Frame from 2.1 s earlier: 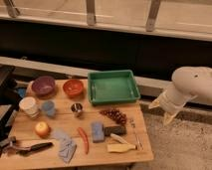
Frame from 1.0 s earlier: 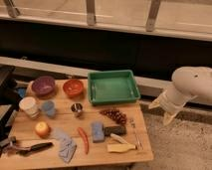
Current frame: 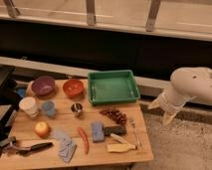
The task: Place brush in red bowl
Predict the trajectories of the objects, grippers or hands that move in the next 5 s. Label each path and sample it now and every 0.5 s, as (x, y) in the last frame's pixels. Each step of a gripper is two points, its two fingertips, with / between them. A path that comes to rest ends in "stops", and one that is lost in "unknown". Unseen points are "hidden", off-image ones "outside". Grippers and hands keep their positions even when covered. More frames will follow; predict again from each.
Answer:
robot's right gripper: (153, 107)/(169, 124) (143, 106)/(160, 122) (125, 106)/(144, 118) (110, 105)/(130, 114) (106, 104)/(126, 111) (84, 100)/(105, 103) (67, 99)/(88, 100) (65, 100)/(86, 101) (51, 101)/(72, 100) (32, 106)/(53, 103) (25, 109)/(48, 105)

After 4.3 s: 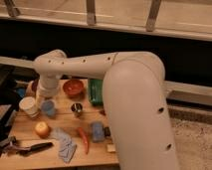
robot's right gripper: (41, 103)/(62, 101) (25, 110)/(47, 105) (23, 109)/(46, 103) (10, 116)/(34, 108) (5, 124)/(28, 116) (2, 133)/(24, 125) (3, 139)/(26, 129) (4, 139)/(26, 129) outside/(22, 133) (4, 153)/(27, 139) (8, 156)/(31, 142)

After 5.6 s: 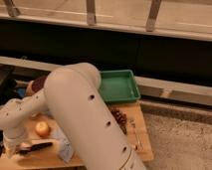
black-handled brush: (25, 147) (25, 147) (22, 153) (22, 153) (24, 148) (33, 139) (51, 122) (64, 113) (66, 110) (71, 96) (76, 87)
robot's right gripper: (11, 155)/(33, 142) (7, 156)/(29, 144) (15, 152)/(22, 148) (17, 152)/(18, 151) (18, 148)/(20, 147) (25, 134)/(27, 133) (45, 114)/(47, 113) (62, 102)/(64, 102) (62, 102)/(64, 102) (68, 89)/(69, 89) (76, 76)/(77, 76)

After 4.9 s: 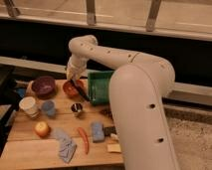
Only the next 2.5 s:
black-handled brush: (77, 86) (74, 89) (73, 93) (73, 93) (74, 92) (75, 96)
robot's right gripper: (75, 77)/(77, 77) (73, 77)/(75, 77) (69, 86)/(71, 86) (71, 87)/(72, 87) (66, 85)/(79, 83) (61, 88)/(81, 87)

